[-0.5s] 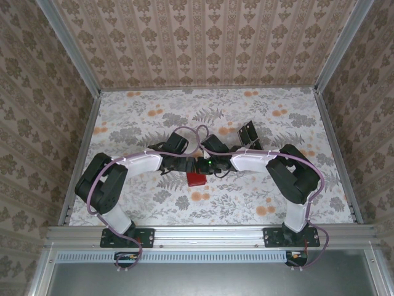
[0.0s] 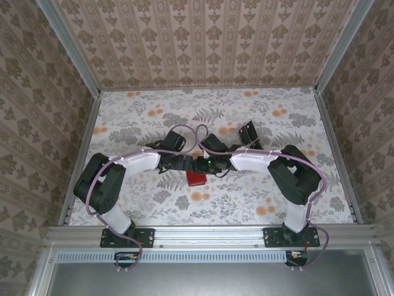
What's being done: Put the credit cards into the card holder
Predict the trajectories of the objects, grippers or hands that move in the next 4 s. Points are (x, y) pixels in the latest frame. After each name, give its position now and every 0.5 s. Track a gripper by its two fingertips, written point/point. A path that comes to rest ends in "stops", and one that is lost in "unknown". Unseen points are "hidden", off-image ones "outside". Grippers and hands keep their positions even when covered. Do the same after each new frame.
robot's left gripper: (167, 162)/(187, 164) (159, 131)/(180, 131) (141, 146)/(164, 145) (114, 145)/(138, 142) (107, 147)/(130, 144) (117, 144)/(139, 144) stops
robot's right gripper: (194, 170)/(201, 171) (193, 153)/(206, 153) (231, 149)/(251, 151) (274, 134)/(297, 141) (280, 135)/(303, 143) (282, 136)/(305, 143) (272, 135)/(294, 139) (266, 137)/(288, 139) (266, 136)/(287, 138)

